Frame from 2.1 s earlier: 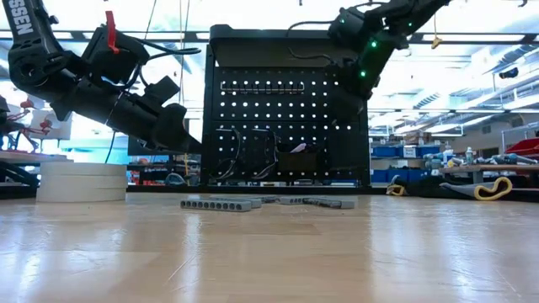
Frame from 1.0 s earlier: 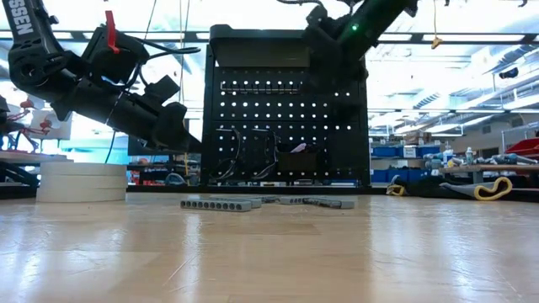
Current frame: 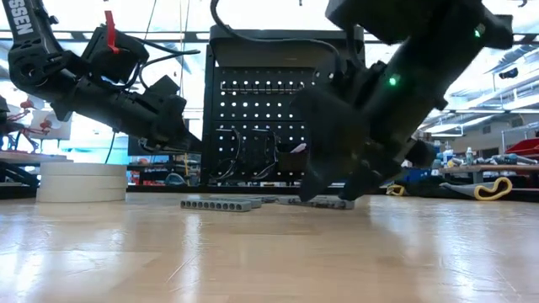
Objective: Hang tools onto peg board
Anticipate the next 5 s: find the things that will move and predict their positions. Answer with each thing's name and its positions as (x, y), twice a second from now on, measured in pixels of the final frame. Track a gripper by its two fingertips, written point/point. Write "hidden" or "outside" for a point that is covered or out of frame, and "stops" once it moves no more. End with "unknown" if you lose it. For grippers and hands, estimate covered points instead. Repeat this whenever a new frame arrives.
gray bit holder strip: (328, 203) (328, 203) (328, 203) hidden (323, 129) (339, 116) (340, 128) (340, 132) stops
robot's right gripper: (303, 189)/(343, 194) (303, 157)/(333, 155) (300, 208)/(324, 206) (303, 213)/(316, 210) (295, 117)/(304, 116) (324, 114)/(333, 114) (326, 119)/(341, 120) (328, 108)/(343, 109) (351, 131)/(365, 131) (340, 110)/(353, 113) (356, 131)/(369, 131)

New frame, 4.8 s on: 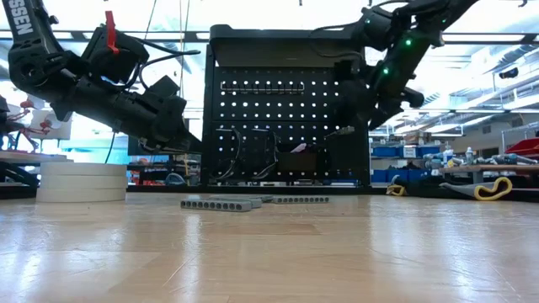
gray bit holder strip: (301, 199) (301, 199) (301, 199) (301, 199) (301, 199) (296, 199) (292, 199) (289, 174) (312, 128) (341, 115) hidden
robot's left gripper: (206, 150)/(207, 149) (206, 150)/(207, 149) (205, 150)/(207, 149) (206, 149)/(207, 149) (209, 149)/(210, 148) (211, 143)/(212, 143) (208, 146)/(209, 145) (211, 136)/(212, 136) (210, 136)/(211, 136) (208, 140)/(210, 140) (208, 140)/(210, 140)
robot's right gripper: (357, 125)/(369, 125) (342, 117)/(355, 118) (337, 110)/(350, 111) (317, 110)/(325, 114) (300, 161)/(307, 166) (294, 196)/(290, 197) (297, 205)/(291, 203) (291, 191)/(288, 190) (328, 114)/(330, 112) (341, 116)/(345, 113) (334, 123)/(341, 120)

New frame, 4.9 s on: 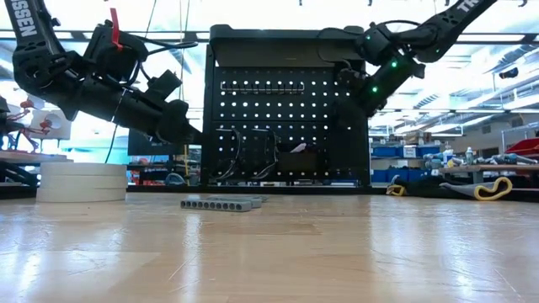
gray bit holder strip: (248, 199) (248, 199) (248, 199) (248, 199) (248, 199) (248, 197) (251, 198) (247, 198) (245, 198) (252, 197) (286, 176)
robot's left gripper: (208, 140)/(210, 140) (209, 140)/(210, 140) (216, 133)/(217, 132) (207, 139)/(207, 137) (200, 151)/(200, 149) (198, 157)/(198, 156) stops
robot's right gripper: (334, 126)/(341, 123) (328, 94)/(334, 94) (285, 135)/(293, 138) (230, 172)/(251, 170) (261, 174)/(281, 170) (241, 192)/(272, 192) (256, 199)/(279, 189) (246, 205)/(263, 203) (241, 205)/(253, 203) (243, 202)/(250, 200) (300, 104)/(306, 104)

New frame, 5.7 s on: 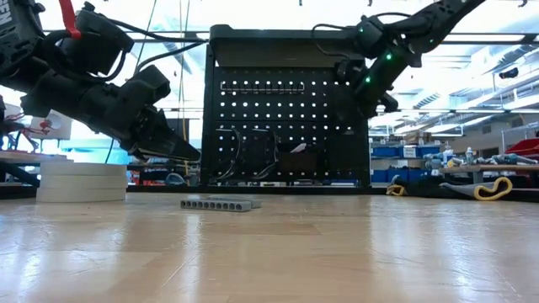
robot's right gripper: (335, 121)/(346, 122) (339, 115)/(352, 118) (342, 119)/(353, 121) (354, 122)/(364, 122) (351, 124)/(360, 124) (356, 128)/(365, 127) (335, 128)/(343, 128) (323, 109)/(329, 111) (300, 115)/(306, 123) (233, 177)/(255, 177) (229, 181)/(249, 183)

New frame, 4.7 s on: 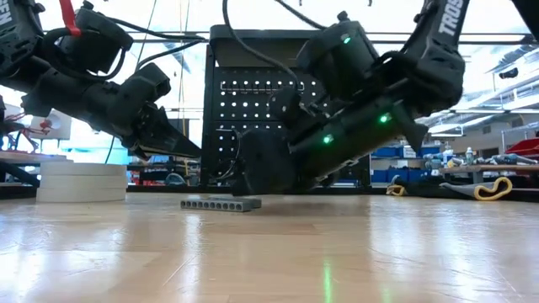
gray bit holder strip: (234, 203) (232, 202) (231, 202) (230, 201) (227, 201) (256, 165) (322, 108) (345, 121) (348, 135) stops
robot's right gripper: (233, 183)/(254, 183) (222, 173)/(243, 176) (233, 192)/(252, 190) (223, 187)/(241, 186) (220, 208)/(236, 205) (230, 162)/(238, 161) (323, 93)/(331, 92) (335, 122)/(345, 121) (331, 117)/(347, 118) (320, 105)/(333, 108) (232, 147)/(251, 151)

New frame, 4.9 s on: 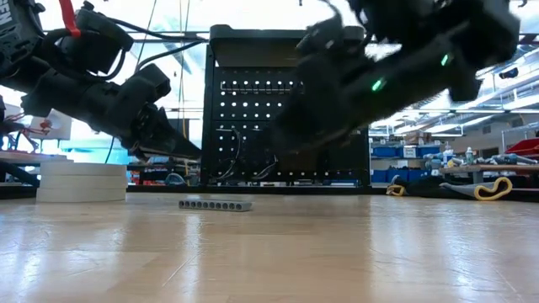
gray bit holder strip: (215, 205) (217, 204) (219, 204) (246, 186) (289, 157) (331, 128) (350, 120) (353, 128) (355, 135) stops
robot's left gripper: (199, 154)/(199, 153) (200, 152)/(200, 151) (200, 152)/(200, 151) (200, 152)/(200, 151) (185, 176)/(186, 176) stops
robot's right gripper: (250, 134)/(264, 138) (203, 193)/(226, 195) (208, 216)/(225, 212) (212, 198)/(223, 197) (283, 115)/(292, 114) (339, 99)/(349, 101) (343, 125)/(355, 127) (341, 120)/(359, 122) (356, 127)/(374, 127) stops

